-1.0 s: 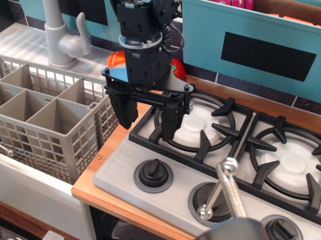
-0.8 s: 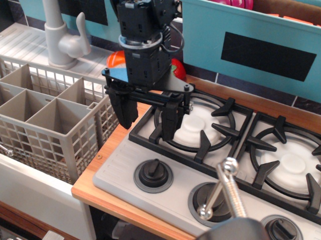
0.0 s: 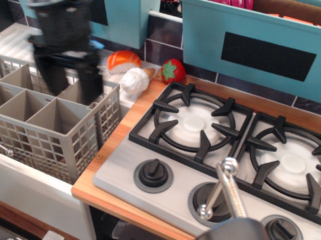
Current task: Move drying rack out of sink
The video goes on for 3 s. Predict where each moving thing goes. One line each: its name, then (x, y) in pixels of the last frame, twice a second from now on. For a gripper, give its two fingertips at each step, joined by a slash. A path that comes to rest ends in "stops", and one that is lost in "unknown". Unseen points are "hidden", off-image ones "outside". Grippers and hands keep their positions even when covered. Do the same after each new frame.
grey plastic drying rack: (51, 118) (51, 118) (51, 119) (51, 124) (51, 125) (56, 117) (70, 96)
black robot gripper: (57, 95)/(89, 105) (29, 100)/(56, 111) (23, 131)/(60, 145) (28, 141)/(58, 153) (33, 141)/(44, 145) (35, 131)/(47, 135) (42, 101)/(55, 105)

